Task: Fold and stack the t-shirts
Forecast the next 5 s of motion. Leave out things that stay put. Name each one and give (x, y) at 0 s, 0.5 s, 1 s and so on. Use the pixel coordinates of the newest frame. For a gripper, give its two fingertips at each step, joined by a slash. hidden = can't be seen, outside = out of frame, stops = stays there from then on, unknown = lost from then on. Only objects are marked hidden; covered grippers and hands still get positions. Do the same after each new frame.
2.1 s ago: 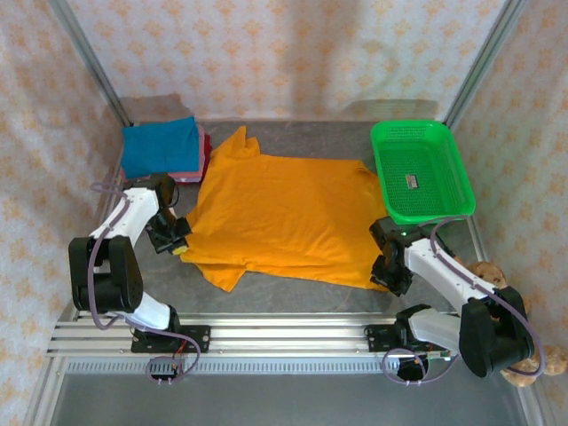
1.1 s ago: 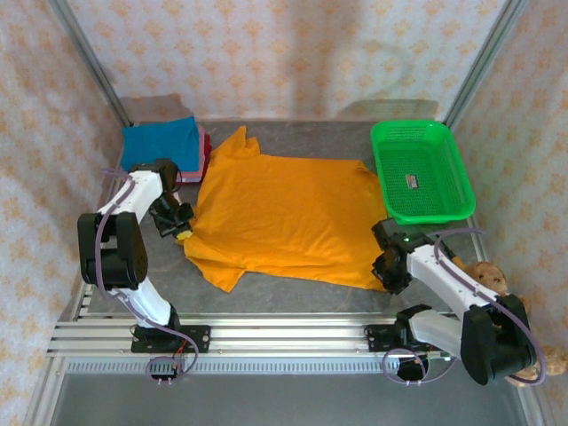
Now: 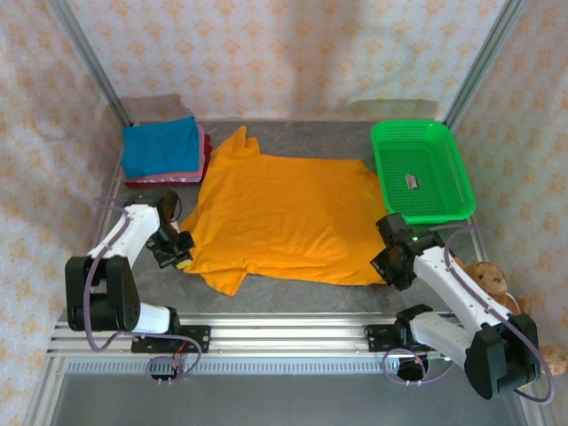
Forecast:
robot's left gripper: (187, 264)/(187, 264) (182, 270)/(183, 270) (188, 246)/(188, 246) (192, 226)/(192, 226) (191, 217)/(191, 217) (185, 218)/(195, 214) (182, 257)/(192, 252) (188, 261)/(196, 257) (189, 261)/(194, 258) (191, 255)/(191, 255) (192, 225)/(192, 225)
robot's right gripper: (386, 276)/(386, 276) (385, 282)/(385, 282) (383, 265)/(383, 265) (385, 244)/(385, 244) (383, 237)/(383, 237) (374, 227)/(383, 233) (301, 244)/(312, 246) (247, 266)/(256, 267) (240, 271)/(246, 272) (241, 270)/(241, 270) (246, 241)/(246, 241)

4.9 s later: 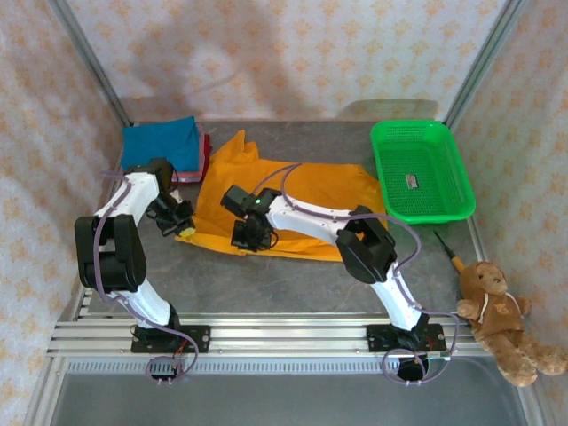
robot's left gripper: (191, 233)/(191, 233) (200, 207)/(200, 207) (207, 191)/(207, 191) (210, 179)/(216, 175) (221, 209)/(232, 202) (225, 210)/(236, 201) (228, 213)/(240, 204) (229, 215)/(241, 205) (237, 180)/(248, 170) (245, 197)/(258, 190) (247, 217)/(260, 211)
robot's right gripper: (246, 250)/(246, 250) (250, 221)/(250, 221) (258, 213)/(258, 213) (265, 202)/(275, 207) (275, 199)/(288, 205) (297, 198)/(310, 205) (302, 200)/(314, 207) (302, 200)/(314, 207) (304, 201)/(317, 208) (338, 226)/(353, 230) (369, 241)/(382, 245)

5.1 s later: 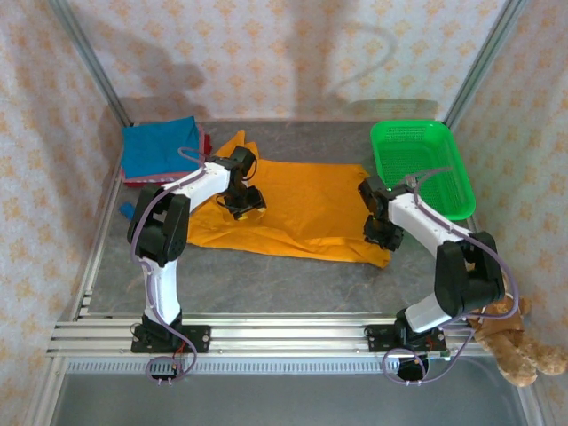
robot's left gripper: (247, 216)/(261, 211) (248, 216)/(261, 211) (246, 219)/(260, 213) (246, 219)/(259, 214) (244, 223)/(258, 217) (244, 223)/(258, 217) (244, 223)/(258, 218) (243, 224)/(257, 218) (242, 225)/(255, 220) (238, 225)/(252, 221) (238, 216)/(251, 211)
robot's right gripper: (377, 243)/(387, 247) (379, 245)/(388, 248) (378, 241)/(385, 244) (379, 238)/(389, 240) (372, 246)/(380, 248) (374, 246)/(374, 246) (371, 243)/(378, 244) (374, 245)/(374, 245) (378, 235)/(378, 235) (374, 229)/(379, 229) (369, 229)/(377, 230)

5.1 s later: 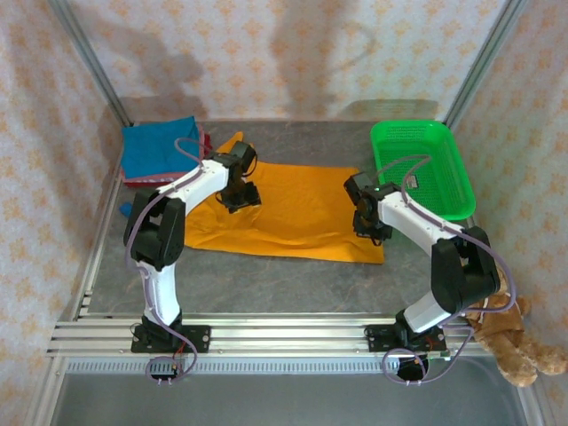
orange t-shirt: (280, 207) (280, 207) (280, 207) (280, 206) (280, 206) (279, 208) (277, 214) (276, 221) (275, 227) stops
robot's left gripper: (241, 210)/(254, 206) (252, 209)/(263, 209) (255, 207)/(255, 207) (245, 193)/(245, 193) (239, 195)/(250, 195) (192, 225)/(207, 222) (185, 235)/(200, 231) (182, 258)/(197, 252) (187, 238)/(203, 230) (199, 247)/(215, 240) (196, 257)/(212, 249)
robot's right gripper: (369, 233)/(377, 235) (369, 236)/(377, 237) (369, 238)/(377, 239) (368, 241)/(378, 243) (364, 239)/(376, 241) (339, 247)/(351, 249) (341, 251)/(353, 253) (345, 266)/(358, 268) (341, 259)/(355, 261) (332, 261)/(345, 263) (335, 273)/(349, 275)

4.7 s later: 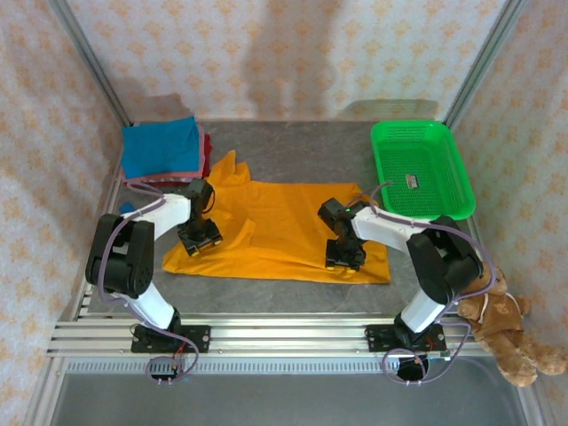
robot's left gripper: (199, 252)/(214, 244) (194, 262)/(210, 254) (200, 200)/(214, 194) (219, 165)/(229, 162) (223, 158)/(233, 157) (226, 162)/(226, 162) (216, 158)/(216, 158) (216, 172)/(216, 172) stops
robot's right gripper: (334, 268)/(347, 270) (338, 274)/(352, 276) (337, 239)/(351, 242) (337, 231)/(351, 233) (341, 232)/(354, 234) (347, 226)/(361, 228) (346, 198)/(357, 200) (347, 190)/(357, 188) (348, 199)/(357, 196) (356, 196)/(361, 194) (358, 201)/(361, 200)

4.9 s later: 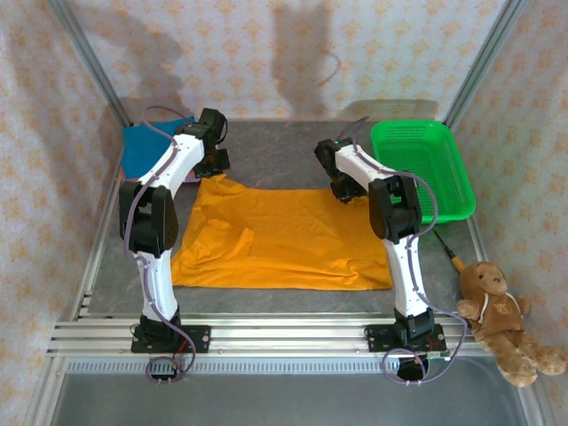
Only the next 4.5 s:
orange t-shirt: (274, 236) (276, 240) (278, 243) (280, 249) (281, 254) stops
robot's left gripper: (215, 173)/(215, 173) (210, 167)/(210, 167) (199, 182)/(199, 182) (193, 201)/(194, 201) (197, 243)/(198, 243) (190, 265)/(200, 262) (210, 241)/(221, 238) (218, 236)/(226, 234) (225, 242)/(225, 242) (242, 273)/(250, 272)
robot's right gripper: (356, 200)/(362, 198) (362, 198)/(362, 198) (374, 210)/(374, 210) (382, 222)/(382, 222) (386, 243)/(386, 243) (368, 234)/(378, 232) (333, 230)/(344, 230) (336, 237)/(346, 237) stops

